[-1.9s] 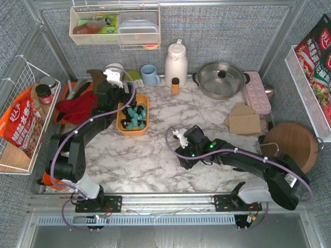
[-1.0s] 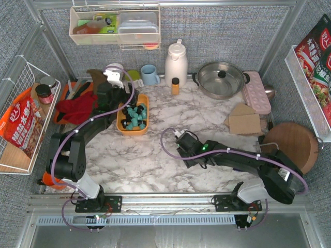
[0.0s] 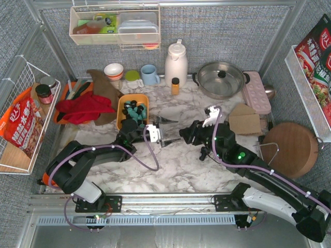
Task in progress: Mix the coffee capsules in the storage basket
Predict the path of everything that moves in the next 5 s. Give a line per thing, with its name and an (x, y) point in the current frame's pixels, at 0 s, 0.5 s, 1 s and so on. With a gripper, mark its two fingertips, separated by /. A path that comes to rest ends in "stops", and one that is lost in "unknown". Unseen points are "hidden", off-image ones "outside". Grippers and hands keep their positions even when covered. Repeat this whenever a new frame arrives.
black coffee capsule: (183, 133) (179, 133) (177, 132) (177, 137) (178, 152) (178, 158) (178, 158) (179, 158) (181, 158) hidden hidden
robot's left gripper: (178, 122)/(181, 139) (181, 124)/(183, 138) (182, 127)/(184, 136) (182, 128)/(184, 136) (182, 127)/(184, 134) (171, 115)/(176, 127) (150, 103)/(160, 110) (140, 99)/(151, 104) (139, 99)/(151, 104) (159, 106)/(169, 120) (180, 125)/(185, 144)
robot's right gripper: (181, 131)/(189, 129) (177, 131)/(184, 129) (175, 130)/(182, 128) (175, 130)/(182, 128) (177, 131)/(187, 129) (187, 135)/(199, 131) (175, 155)/(181, 148) (173, 161)/(178, 154) (178, 159)/(180, 156) (181, 140)/(185, 138) (181, 135)/(185, 133)

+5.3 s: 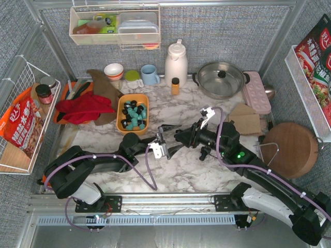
black coffee capsule: (179, 134) (176, 133) (159, 114) hidden hidden hidden hidden hidden hidden hidden hidden
black coffee capsule: (203, 157) (203, 157) (203, 157) (203, 157) hidden hidden (192, 137) (187, 136) (184, 134) (177, 125) hidden
robot's left gripper: (182, 126)/(186, 144) (181, 129)/(184, 140) (165, 110)/(170, 119) (136, 99)/(144, 103) (130, 102)/(145, 106) (148, 102)/(160, 113) (182, 123)/(184, 143) (188, 127)/(191, 147) (187, 131)/(189, 141) (181, 123)/(184, 133) (145, 97)/(153, 102)
robot's right gripper: (176, 136)/(178, 133) (174, 137)/(176, 135) (187, 133)/(197, 130) (201, 150)/(213, 150) (199, 153)/(207, 155) (200, 149)/(204, 150) (192, 138)/(197, 137) (185, 136)/(189, 135) (181, 136)/(185, 135) (184, 135)/(195, 133) (198, 139)/(211, 136)

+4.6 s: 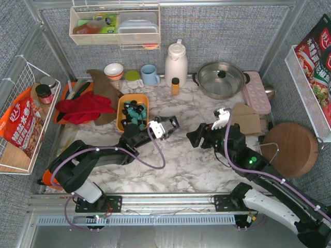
black coffee capsule: (205, 145) (205, 145) hidden hidden hidden (188, 128) (183, 128) (181, 129) (177, 125) (159, 111) hidden
robot's left gripper: (175, 117)/(180, 126) (139, 98)/(147, 103) (131, 101)/(144, 106) (135, 98)/(149, 105) (167, 112)/(173, 129) (182, 122)/(185, 137) (184, 123)/(187, 137) (184, 125)/(186, 133) (183, 126)/(185, 132) (159, 103)/(163, 108) (134, 100)/(146, 105)
robot's right gripper: (188, 134)/(199, 132) (199, 142)/(214, 139) (198, 144)/(211, 141) (201, 144)/(208, 143) (195, 132)/(202, 131) (186, 129)/(191, 128) (181, 129)/(185, 128) (178, 130)/(182, 129) (180, 130)/(187, 128) (188, 130)/(199, 128) (196, 134)/(209, 133)

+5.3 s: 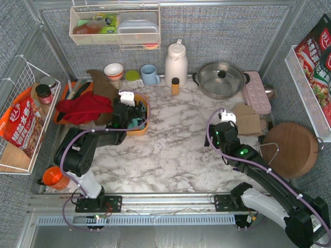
robot's left gripper: (125, 103)/(142, 105) (113, 101)/(131, 99) (102, 102)/(121, 99) (90, 135)/(109, 132) (97, 126)/(115, 126) (88, 135)/(105, 132) (82, 125)/(99, 120) stops
robot's right gripper: (207, 137)/(223, 137) (219, 138)/(237, 138) (218, 126)/(235, 127) stops

